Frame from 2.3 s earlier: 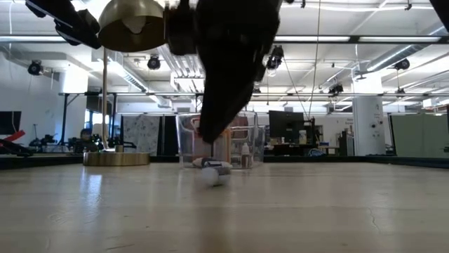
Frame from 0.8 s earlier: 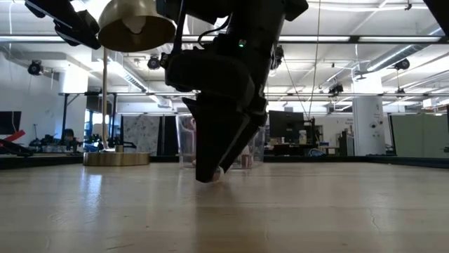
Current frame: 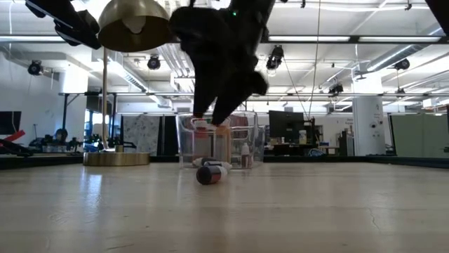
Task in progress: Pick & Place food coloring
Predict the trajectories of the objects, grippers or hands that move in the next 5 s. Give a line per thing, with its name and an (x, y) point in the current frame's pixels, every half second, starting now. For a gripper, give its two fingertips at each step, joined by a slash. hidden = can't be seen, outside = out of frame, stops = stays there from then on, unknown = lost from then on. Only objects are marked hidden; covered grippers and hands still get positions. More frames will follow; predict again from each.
small red food coloring bottle: (211, 175) (211, 175) (210, 175) (215, 143) (223, 90) (236, 124) (243, 161) stops
robot's left gripper: (99, 46)/(87, 32) (100, 46)/(89, 32) (102, 46)/(92, 32) (104, 47)/(94, 33) (107, 46)/(99, 33) (115, 50)/(110, 38) (116, 56)/(111, 43) (112, 61)/(107, 50) (97, 69)/(91, 57) (96, 69)/(91, 56) (93, 68)/(88, 54)
robot's right gripper: (199, 111)/(215, 119) (220, 144)/(205, 139) (227, 178)/(210, 169) (221, 175)/(217, 173) (212, 112)/(214, 112) (234, 75)/(243, 75) (228, 59)/(237, 61) (224, 115)/(224, 116) (215, 159)/(211, 150) (217, 166)/(213, 157) (214, 156)/(214, 149)

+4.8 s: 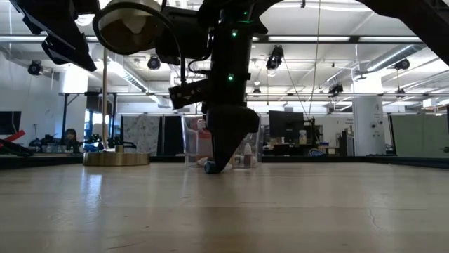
small blue food coloring bottle: (217, 167) (217, 167) (217, 167) (217, 167) (217, 167) (217, 167) (217, 167) (217, 167) (212, 168) (211, 168) (222, 145)
robot's left gripper: (95, 68)/(90, 54) (92, 67)/(87, 51) (91, 64)/(84, 47) (88, 58)/(81, 39) (82, 56)/(74, 35) (82, 56)/(72, 35) (80, 63)/(70, 44) (83, 64)/(74, 46) (85, 65)/(78, 47) (86, 64)/(79, 45) (90, 60)/(84, 40)
robot's right gripper: (221, 168)/(218, 159) (194, 104)/(208, 105) (200, 146)/(229, 151) (205, 148)/(230, 153) (211, 156)/(234, 160) (212, 122)/(236, 126) (210, 160)/(235, 166) (209, 161)/(234, 164) (204, 166)/(230, 168) (200, 168)/(225, 169) (211, 168)/(219, 168)

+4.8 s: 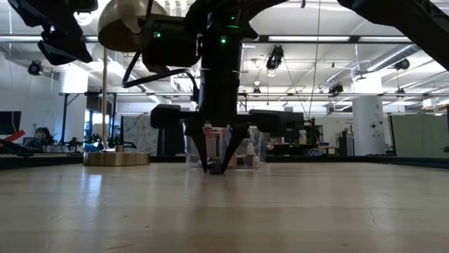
small blue food coloring bottle: (214, 168) (234, 111) (250, 77) (247, 137) (246, 162) stops
robot's left gripper: (90, 60)/(83, 40) (94, 58)/(89, 39) (105, 44)/(101, 21) (109, 24)/outside (121, 27)/(119, 5) (123, 32)/(122, 11) (122, 35)/(122, 16) outside outside (112, 52)/(109, 35) (113, 66)/(114, 52)
robot's right gripper: (207, 169)/(221, 170) (227, 98)/(234, 98) (247, 61)/(257, 63) (259, 8)/(277, 14) outside outside outside/(302, 8) outside/(348, 14) (368, 7)/(353, 33) stops

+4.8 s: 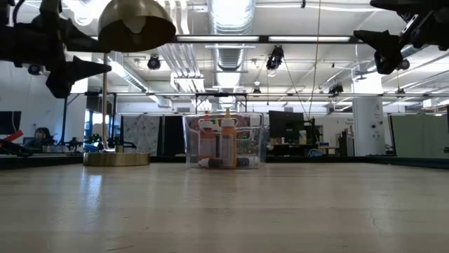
robot's left gripper: (112, 72)/(114, 58) (113, 68)/(114, 54) (118, 68)/(118, 55) (118, 76)/(110, 66) (109, 66)/(95, 51) (110, 71)/(96, 56) (110, 75)/(97, 61) stops
robot's right gripper: (367, 7)/(353, 34) (367, 9)/(353, 35) (367, 10)/(353, 35) (367, 11)/(353, 36) (367, 10)/(353, 37) (367, 10)/(353, 37) (367, 10)/(353, 36) (364, 52)/(349, 65) (388, 22)/(361, 41) stops

